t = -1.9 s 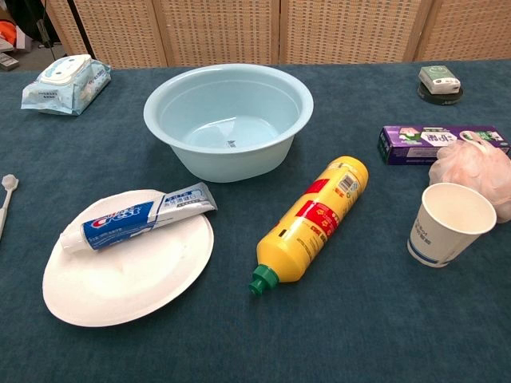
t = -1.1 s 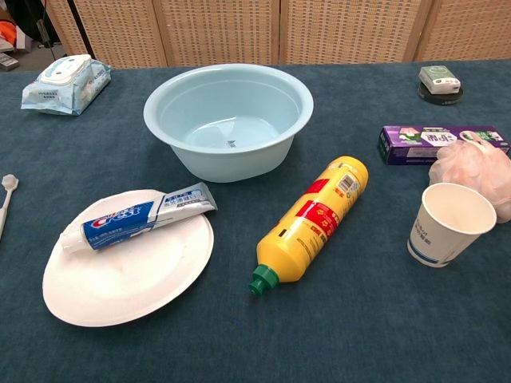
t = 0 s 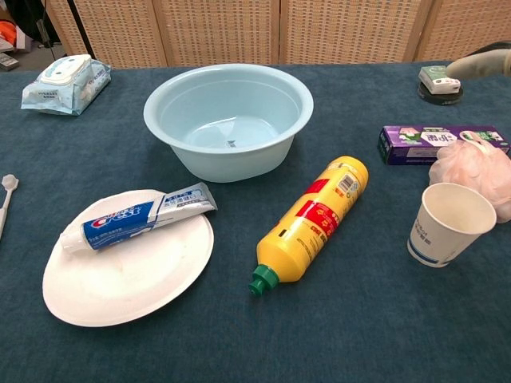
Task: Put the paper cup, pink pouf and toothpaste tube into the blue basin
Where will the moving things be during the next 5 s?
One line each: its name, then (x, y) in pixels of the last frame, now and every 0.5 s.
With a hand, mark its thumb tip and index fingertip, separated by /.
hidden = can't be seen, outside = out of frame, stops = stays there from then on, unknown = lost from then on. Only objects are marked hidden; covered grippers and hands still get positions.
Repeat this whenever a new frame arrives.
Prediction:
white paper cup: (450, 224) (450, 224) (450, 224) (450, 224) (449, 224) (449, 224) (457, 228) (460, 225) (465, 190) (451, 128) (394, 96)
right robot hand: (509, 172)/(447, 72) (509, 188)/(450, 83) (507, 267)/(410, 159) (483, 267)/(376, 160) (457, 261)/(361, 165) (456, 255)/(367, 174) (466, 258)/(405, 206) (467, 254)/(427, 220) (472, 219)/(435, 187) (457, 159)/(418, 128) (400, 127)/(360, 98)

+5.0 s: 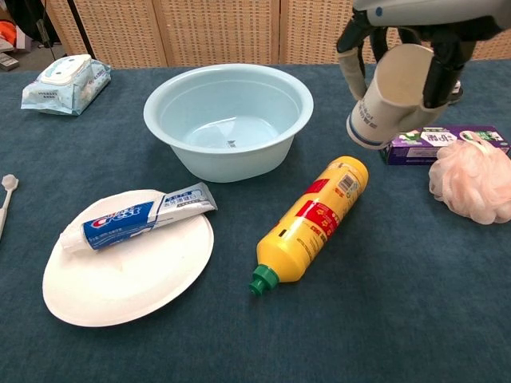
white paper cup: (394, 96) (353, 70) (281, 76) (242, 99) (227, 102) (222, 116) (220, 132) (216, 137) stops
right robot hand: (400, 127)/(360, 98) (350, 99)/(316, 73) (282, 101)/(251, 75) (243, 124)/(212, 94) (228, 128)/(197, 97) (227, 131)/(180, 88) (261, 110)/(195, 43) (357, 101)/(280, 18) (441, 144)/(378, 53) (485, 155)/(434, 73) (475, 184)/(435, 118)

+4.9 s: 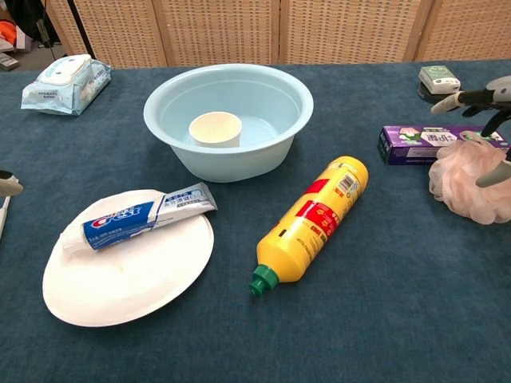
pink bath pouf: (474, 179) (473, 178) (468, 167) (435, 108) (347, 77) (269, 84) (236, 98) (251, 104) stops
left robot hand: (0, 259)/(21, 189) (0, 259)/(25, 190) (0, 251)/(18, 181) (0, 235)/(5, 164) outside outside outside (0, 238)/(2, 168) outside outside (0, 195)/(7, 125)
right robot hand: (477, 184)/(433, 111) (463, 188)/(443, 147) (453, 161)/(462, 131) (419, 98)/(433, 66) (331, 62)/(341, 25) (272, 67)/(276, 33) (254, 69)/(251, 36) (303, 45)/(282, 4) (416, 53)/(395, 0) (486, 48)/(479, 0) outside

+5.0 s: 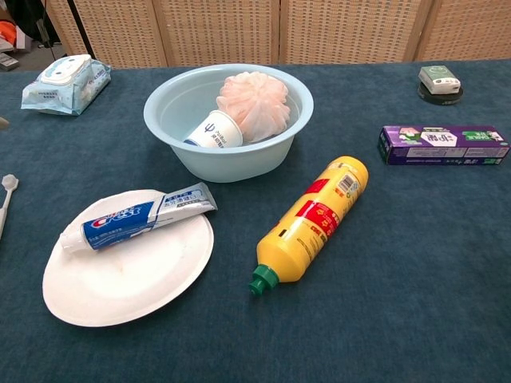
white paper cup: (213, 136) (213, 136) (213, 136) (213, 136) (213, 136) (213, 136) (213, 136) (213, 136) (213, 135) (220, 126) (231, 129)
Crest toothpaste tube: (140, 218) (140, 218) (140, 218) (140, 218) (140, 218) (141, 218) (142, 218) (143, 207) (132, 169) (121, 111) (129, 81)
white paper plate: (129, 258) (129, 258) (129, 258) (129, 258) (129, 258) (129, 258) (127, 256) (120, 247) (120, 255) (120, 269) (120, 269)
light blue basin: (228, 121) (228, 121) (228, 121) (228, 121) (228, 121) (228, 121) (228, 121) (228, 121) (229, 121) (235, 116) (243, 118)
left robot hand: (0, 195)/(7, 125) (18, 241)/(65, 181) (97, 242)/(131, 196) (82, 226)/(112, 182) (97, 247)/(121, 202) (104, 248)/(126, 207) (111, 244)/(130, 210) (117, 218)/(132, 195) (107, 172)/(123, 151) (98, 110)/(116, 89) (106, 81)/(126, 58)

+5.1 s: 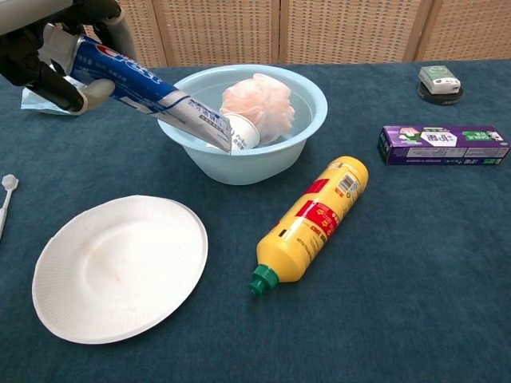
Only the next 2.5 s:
white paper cup: (232, 137) (238, 141) (239, 138) (263, 131) stops
pink bath pouf: (258, 109) (269, 112) (269, 111) (268, 105) stops
Crest toothpaste tube: (136, 86) (148, 55) (166, 96) (208, 124) stops
left robot hand: (111, 85)/(132, 62) (124, 53)/(140, 31) (152, 90)/(166, 72) (146, 89)/(164, 17) (61, 104)/(88, 27) outside

